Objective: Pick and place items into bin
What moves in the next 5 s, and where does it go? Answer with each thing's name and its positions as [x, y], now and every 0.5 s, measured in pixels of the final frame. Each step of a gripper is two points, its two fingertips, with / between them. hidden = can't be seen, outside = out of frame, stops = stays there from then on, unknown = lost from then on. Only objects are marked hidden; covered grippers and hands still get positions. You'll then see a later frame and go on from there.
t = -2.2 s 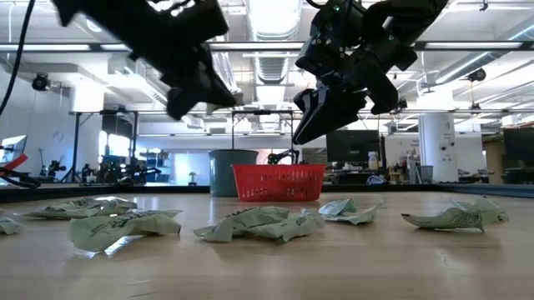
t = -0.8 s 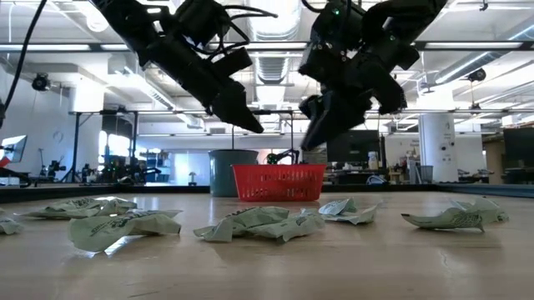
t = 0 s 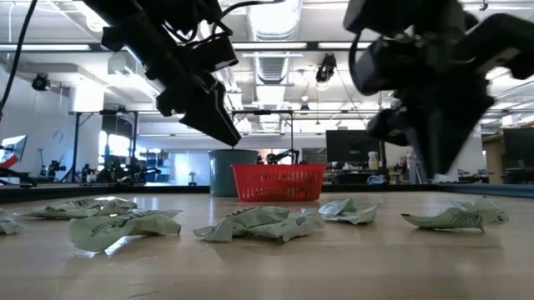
crumpled paper wrapper: [482, 211] [482, 211] [482, 211] [483, 210] [480, 208] [470, 204] [419, 179] [338, 141] [307, 136] [292, 146] [284, 161]
robot's left gripper: [236, 139]/[234, 143] [236, 137]/[234, 142] [235, 138]/[233, 143] [234, 139]/[233, 144] [235, 139]/[233, 144] [234, 139]/[232, 144] [234, 139]/[232, 144] [234, 139]/[232, 144] [230, 143]/[228, 148] [227, 145]/[224, 150] [227, 145]/[224, 150]
robot's right gripper: [441, 173]/[432, 176] [457, 181]/[447, 181] [484, 197]/[454, 200] [480, 207]/[450, 210] [457, 209]/[442, 209] [466, 210]/[463, 210] [402, 187]/[402, 187] [318, 122]/[318, 122] [298, 131]/[298, 131] [288, 145]/[288, 145] [284, 149]/[284, 147]

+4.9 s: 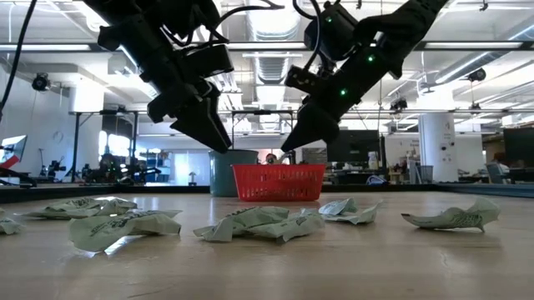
crumpled paper wrapper: [103, 202] [103, 202] [103, 202] [103, 202] [103, 202] [103, 202] [103, 202] [103, 201] [119, 188] [203, 131] [251, 133]
robot's left gripper: [227, 145]/[224, 150] [200, 159]/[195, 165] [184, 151]/[178, 155] [141, 154]/[136, 154] [113, 183]/[120, 181] [100, 205]/[110, 205] [87, 203]/[96, 203] [84, 204]/[88, 204] [114, 192]/[114, 192] [214, 121]/[214, 121] [255, 132]/[255, 132]
robot's right gripper: [284, 149]/[284, 148] [284, 142]/[284, 138] [304, 155]/[302, 153] [310, 113]/[308, 113] [327, 98]/[325, 98] [334, 90]/[332, 90] [334, 90]/[332, 90] [334, 90]/[332, 90] [334, 90]/[332, 90] [332, 86]/[330, 86] [332, 85]/[330, 85]

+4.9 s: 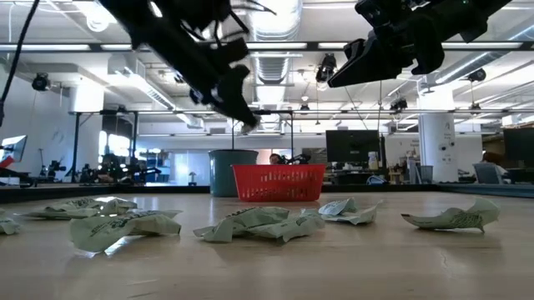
crumpled paper wrapper: [249, 127] [260, 158] [264, 148] [263, 149] hidden hidden hidden hidden hidden hidden hidden
crumpled paper wrapper: [337, 208] [337, 208] [337, 208] [337, 208] [337, 208] [337, 208] [337, 208] [337, 208] [336, 208] [330, 208] [320, 205]
robot's left gripper: [252, 124]/[252, 124] [260, 150]/[261, 151] [259, 141]/[267, 144] [259, 142]/[267, 142] [261, 141]/[268, 141] [233, 124]/[232, 122] [181, 108]/[175, 105] [170, 108]/[164, 103] stops
robot's right gripper: [332, 85]/[330, 85] [332, 86]/[330, 86] [332, 86]/[330, 86] [332, 86]/[330, 86] [332, 86]/[330, 86] [337, 87]/[334, 88] [331, 137]/[326, 138] [341, 161]/[326, 164] [353, 184]/[328, 186] [338, 203]/[321, 202] [330, 203]/[329, 203]

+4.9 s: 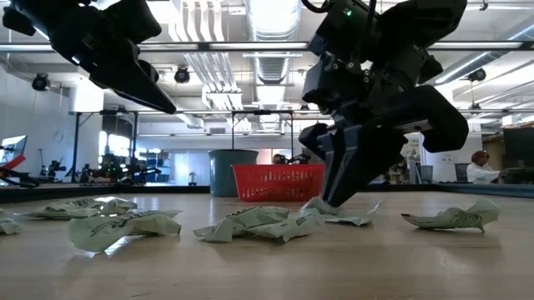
crumpled paper wrapper: [320, 207] [316, 197] [293, 144] [279, 112] hidden hidden hidden hidden hidden hidden hidden
crumpled paper wrapper: [117, 208] [117, 208] [117, 208] [117, 208] [117, 208] [117, 208] [116, 208] [122, 204] [152, 184] [190, 161] [238, 131]
robot's left gripper: [173, 108]/[167, 103] [173, 108]/[167, 104] [173, 108]/[167, 104] [174, 107]/[168, 103] [170, 110]/[163, 104] [147, 154]/[137, 147] [137, 187]/[127, 185] [131, 207]/[121, 208] [134, 197]/[134, 197] [217, 126]/[217, 127] [240, 122]/[241, 122]
robot's right gripper: [332, 203]/[327, 203] [326, 195]/[326, 195] [292, 116]/[292, 116] [289, 125]/[289, 125] [285, 131]/[287, 128] [284, 130]/[284, 128] [283, 129]/[283, 127] [283, 129]/[283, 127] [283, 128]/[283, 127] [287, 133]/[287, 131] [313, 134]/[312, 133]

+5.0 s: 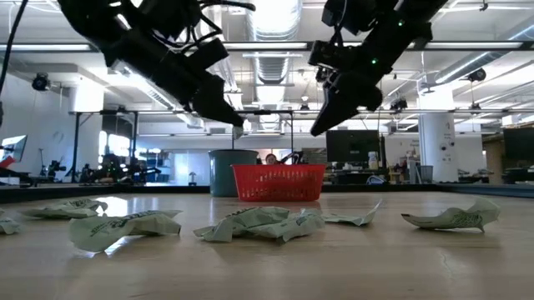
crumpled paper wrapper: [238, 131] [261, 151] hidden hidden hidden hidden hidden hidden hidden hidden hidden
crumpled paper wrapper: [455, 217] [455, 217] [455, 217] [455, 217] [455, 217] [452, 214] [448, 211] [411, 170] [331, 99] [298, 135] hidden
robot's left gripper: [240, 122]/[241, 122] [260, 143]/[261, 145] [255, 131]/[261, 135] [248, 132]/[253, 137] [247, 133]/[252, 137] [248, 133]/[252, 137] [248, 133]/[252, 137] [247, 134]/[251, 138] [248, 127]/[252, 130] [235, 138]/[238, 143] [225, 148]/[225, 154]
robot's right gripper: [313, 134]/[312, 133] [337, 141]/[336, 141] [349, 139]/[346, 140] [410, 109]/[403, 115] [455, 135]/[434, 142] [497, 196]/[448, 201] [482, 226]/[459, 224] [445, 189]/[445, 189] [335, 101]/[335, 101] [299, 138]/[299, 138] [295, 146]/[298, 143]

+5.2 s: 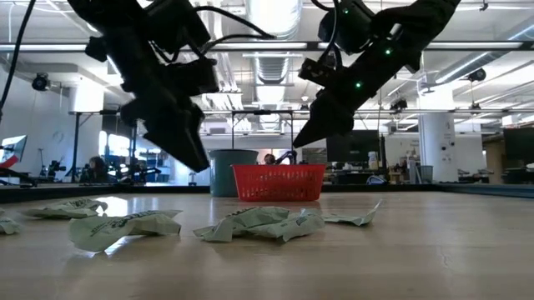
crumpled paper wrapper: [80, 206] [80, 206] [80, 206] [79, 206] [77, 206] [112, 185] [170, 150] [229, 115] [249, 130] [263, 158] hidden
robot's left gripper: [205, 166]/[200, 170] [165, 180]/[157, 180] [112, 188]/[111, 189] [108, 190]/[109, 191] [92, 208]/[91, 211] [90, 209]/[89, 211] [128, 184]/[127, 184] [245, 109]/[245, 109] [261, 123]/[261, 124] [267, 145]/[269, 148] [255, 132]/[259, 136]
robot's right gripper: [295, 145]/[297, 141] [294, 145]/[294, 141] [288, 138]/[288, 134] [288, 138]/[288, 134] [288, 133]/[288, 130] [288, 131]/[288, 128] [288, 131]/[288, 129] [295, 129]/[295, 127] [337, 121]/[336, 121] [354, 125]/[353, 124] [339, 120]/[337, 120]

